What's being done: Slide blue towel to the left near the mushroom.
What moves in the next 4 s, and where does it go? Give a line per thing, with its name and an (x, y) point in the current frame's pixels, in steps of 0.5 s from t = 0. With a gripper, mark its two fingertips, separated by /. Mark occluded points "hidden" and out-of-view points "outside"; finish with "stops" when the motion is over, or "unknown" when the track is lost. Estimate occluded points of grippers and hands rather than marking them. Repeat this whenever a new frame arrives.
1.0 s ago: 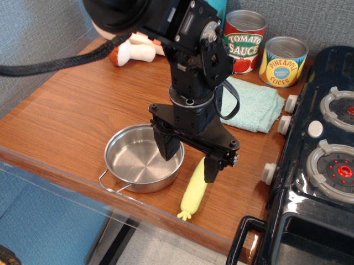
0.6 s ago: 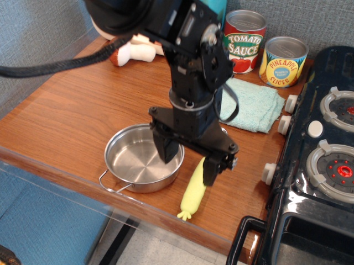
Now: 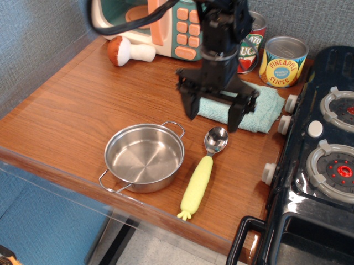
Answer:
light blue towel: (241, 104) (241, 104) (241, 104) (239, 103) (198, 97) (172, 91) (150, 87) (149, 88) (148, 89)
black robot gripper: (191, 119)/(232, 131) (210, 99)/(249, 109) (212, 107)/(247, 116) (211, 106)/(245, 115) (169, 99)/(202, 107) (144, 94)/(175, 101) (123, 90)/(153, 97) (123, 78)/(155, 86) (124, 66)/(157, 75)

